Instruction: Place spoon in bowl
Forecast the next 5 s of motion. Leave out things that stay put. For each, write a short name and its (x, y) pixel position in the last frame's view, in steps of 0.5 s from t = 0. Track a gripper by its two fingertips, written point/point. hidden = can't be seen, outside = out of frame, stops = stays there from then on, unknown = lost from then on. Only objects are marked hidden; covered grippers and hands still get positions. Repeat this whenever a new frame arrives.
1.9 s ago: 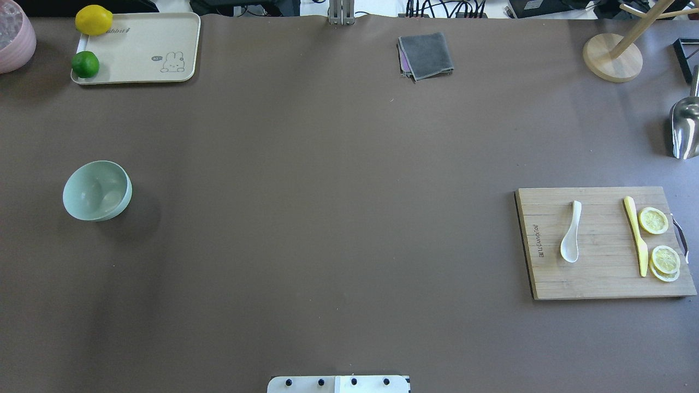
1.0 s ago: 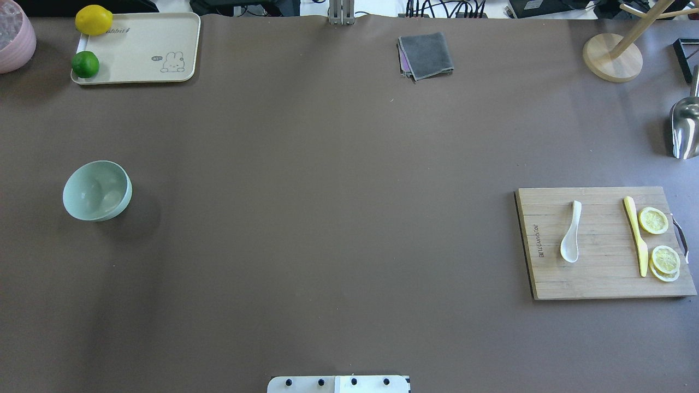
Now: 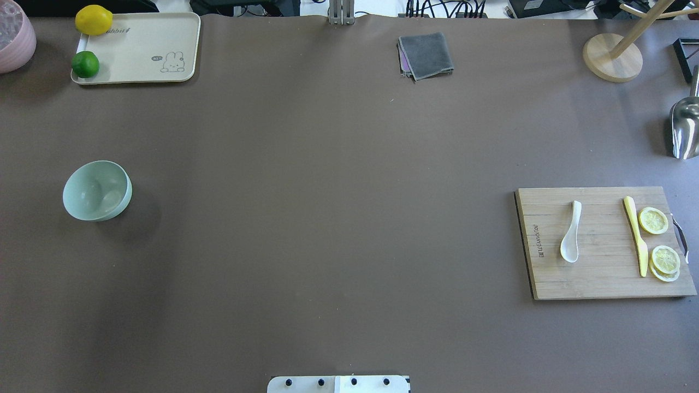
light green bowl: (97, 191) (97, 191) (97, 191) (97, 191) (97, 191) (97, 191) (115, 186) (133, 180) (151, 175) (265, 197) (333, 213)
robot's left gripper: outside outside outside outside (14, 172)/(51, 177) (49, 174)/(81, 181) (76, 179)/(92, 182) (90, 184)/(91, 184) (122, 175)/(124, 175) (238, 199)/(240, 199) (302, 218)/(303, 217)
robot's right gripper: outside outside outside outside outside outside outside outside outside (650, 177)/(691, 182) (588, 200)/(630, 206)

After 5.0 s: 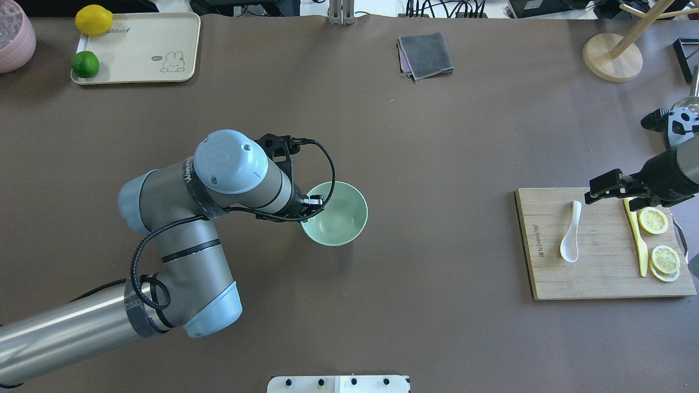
white ceramic spoon: (571, 234) (571, 234) (571, 234) (571, 234) (571, 234) (571, 234) (531, 224) (490, 214) (420, 213) (360, 214) (348, 215)
robot's left gripper: (302, 218)/(304, 217) (307, 222)/(309, 222) (306, 222)/(308, 221) (307, 222)/(309, 222) (307, 223)/(310, 223) (302, 223)/(317, 221) (300, 222)/(318, 220) (272, 217)/(290, 216) (191, 204)/(210, 206) (150, 189)/(170, 193) (149, 187)/(170, 191)
robot's right gripper: (588, 200)/(629, 206) (574, 211)/(616, 216) (564, 210)/(605, 220) (561, 213)/(600, 222) (559, 216)/(596, 226) (561, 222)/(592, 230) (567, 225)/(574, 227) (520, 201)/(527, 203) (421, 196)/(428, 199) (361, 194)/(367, 197) (354, 188)/(369, 196)

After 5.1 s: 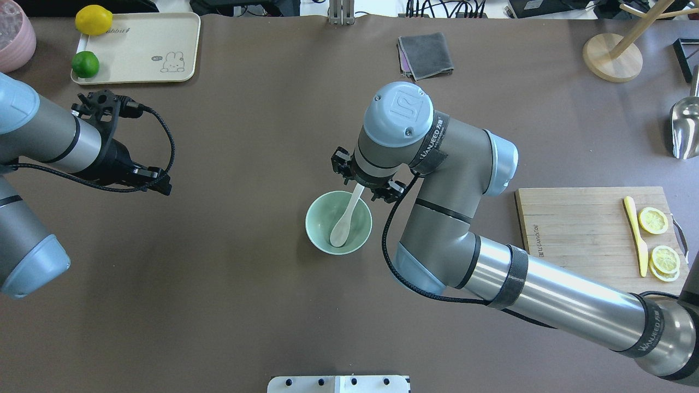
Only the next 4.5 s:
robot's left gripper: (148, 186)/(169, 190) (123, 172)/(144, 176) outside/(17, 151) outside outside outside stops
robot's right gripper: (351, 182)/(373, 195) (408, 166)/(448, 186) (557, 167)/(603, 175) outside outside outside stops

